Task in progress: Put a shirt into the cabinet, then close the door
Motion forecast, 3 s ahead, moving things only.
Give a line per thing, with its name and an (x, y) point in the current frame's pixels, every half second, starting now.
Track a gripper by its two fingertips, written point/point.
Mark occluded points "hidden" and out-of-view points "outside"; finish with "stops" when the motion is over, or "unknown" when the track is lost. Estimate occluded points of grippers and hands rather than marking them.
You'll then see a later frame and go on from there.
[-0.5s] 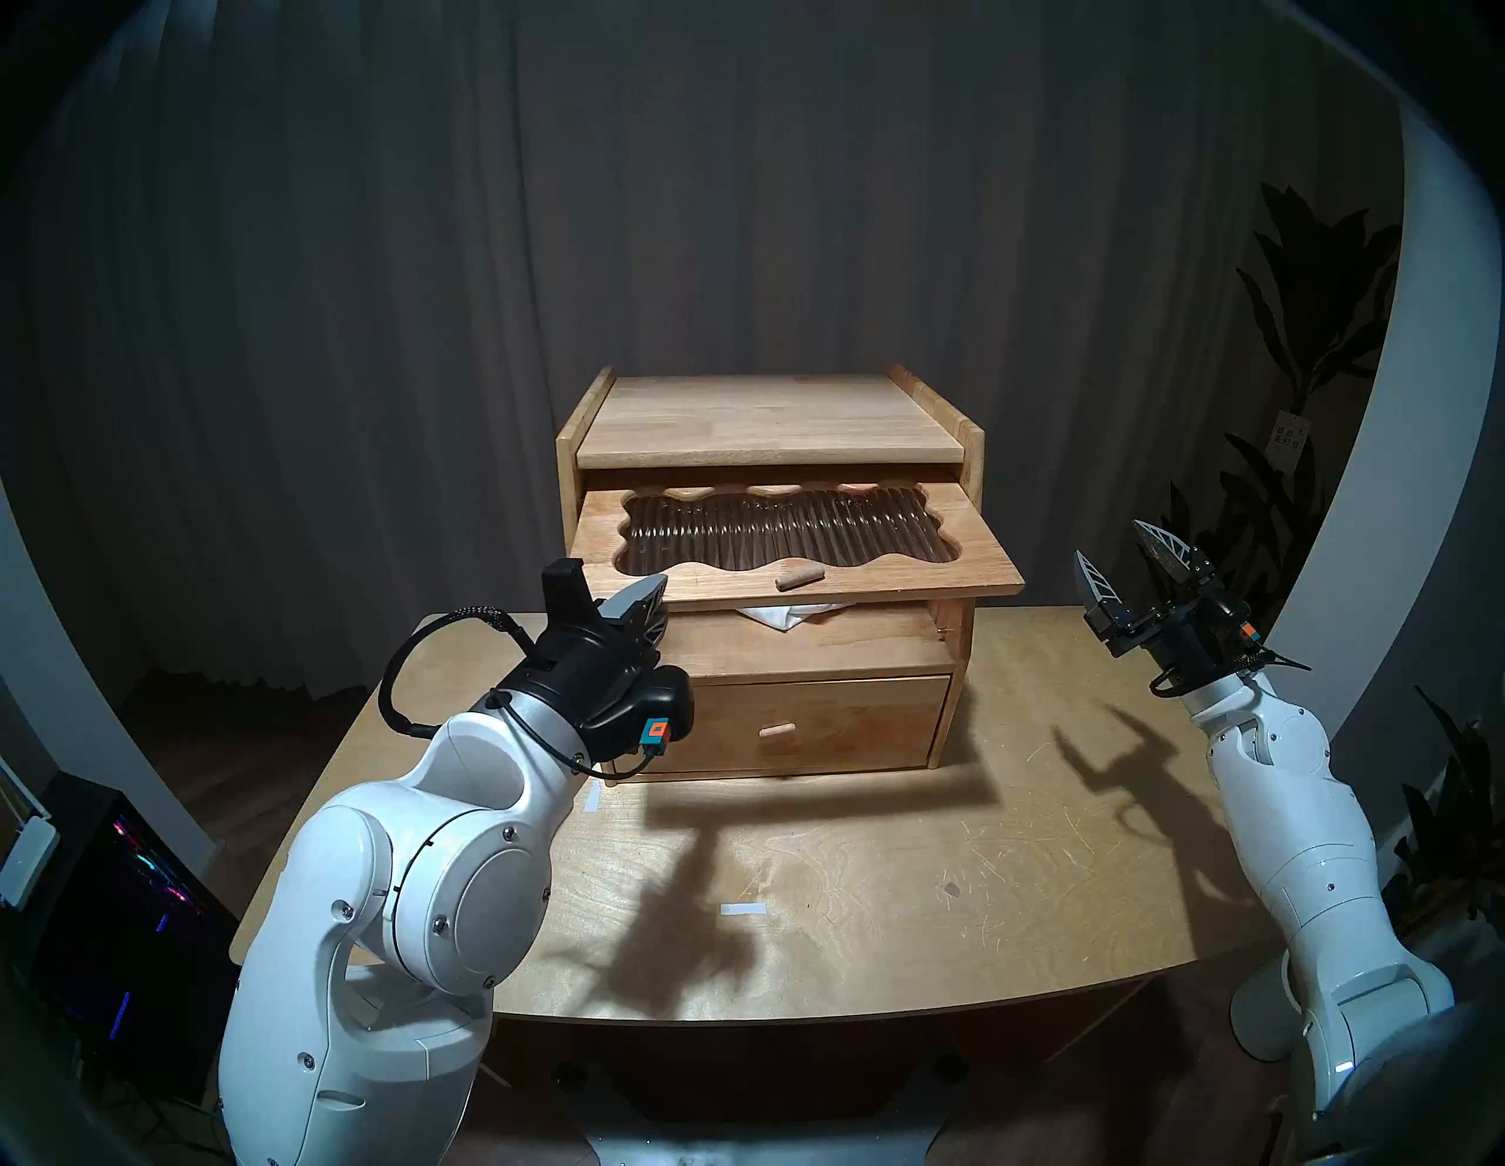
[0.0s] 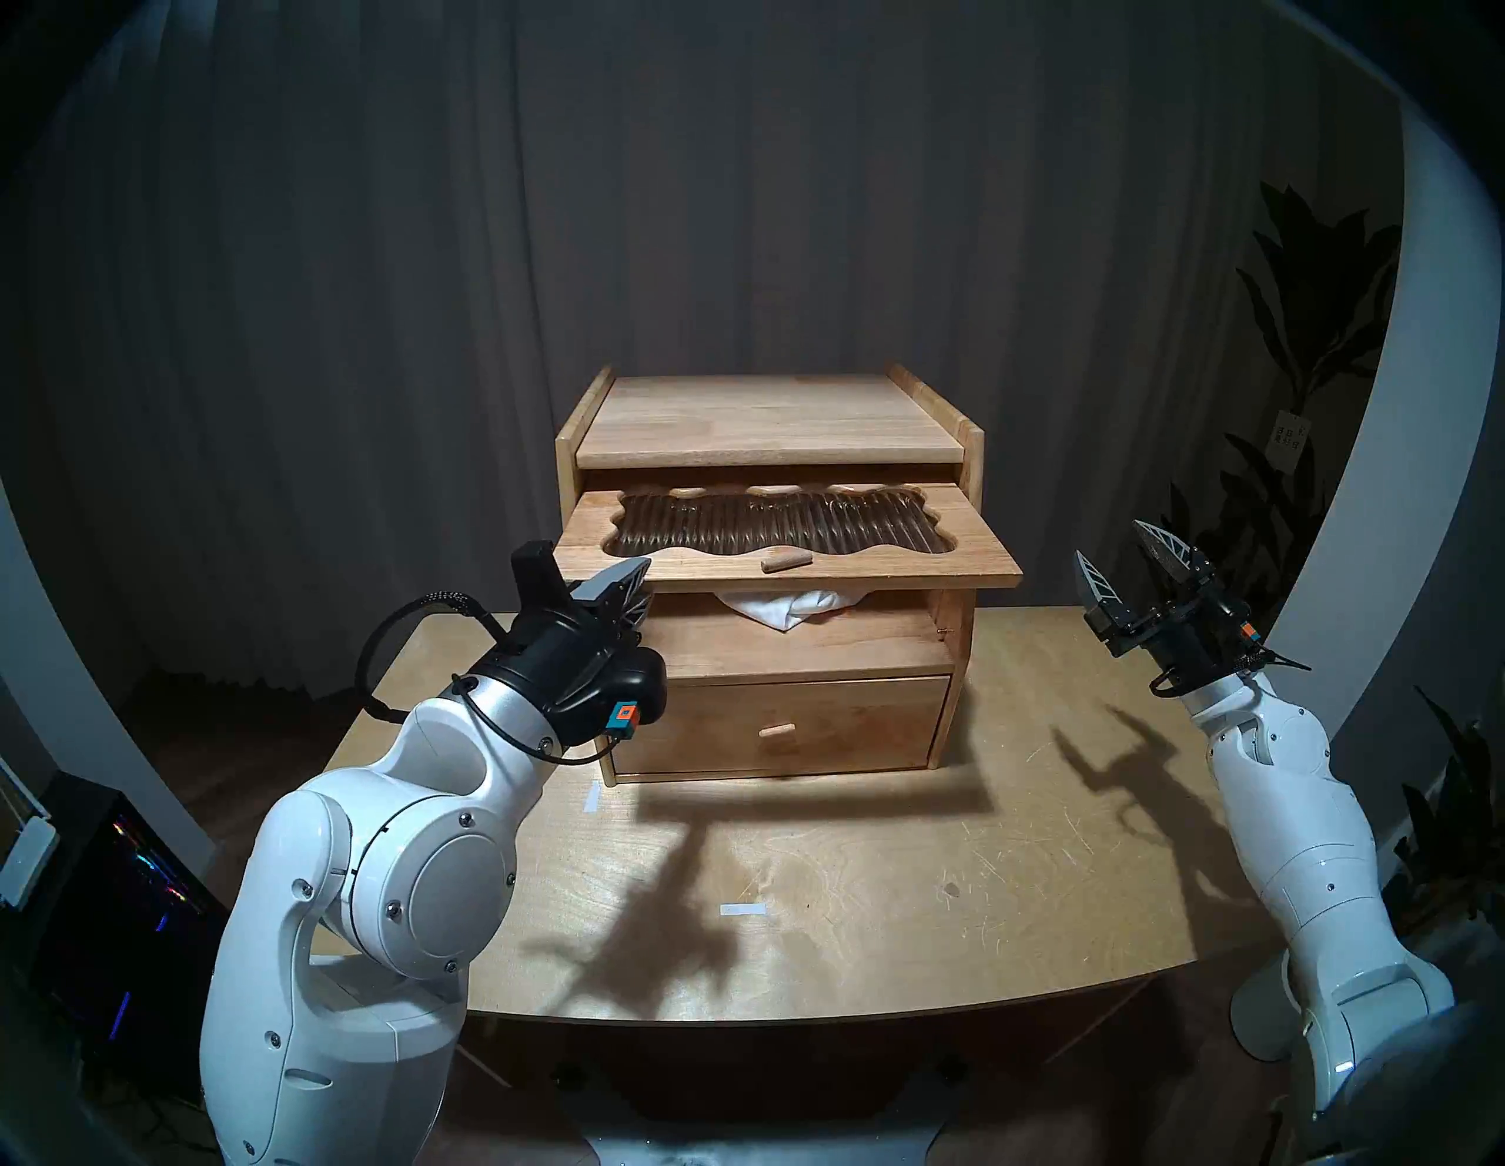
wooden cabinet door with ribbed window: (781, 531) (779, 537) (776, 542) (775, 549) (773, 557) stops
robot's left gripper: (646, 567)/(648, 571) (657, 572)/(658, 576) (628, 596)/(629, 599) (532, 502)/(587, 595) (419, 407)/(523, 480) (375, 481)/(468, 506) (409, 507)/(491, 516)

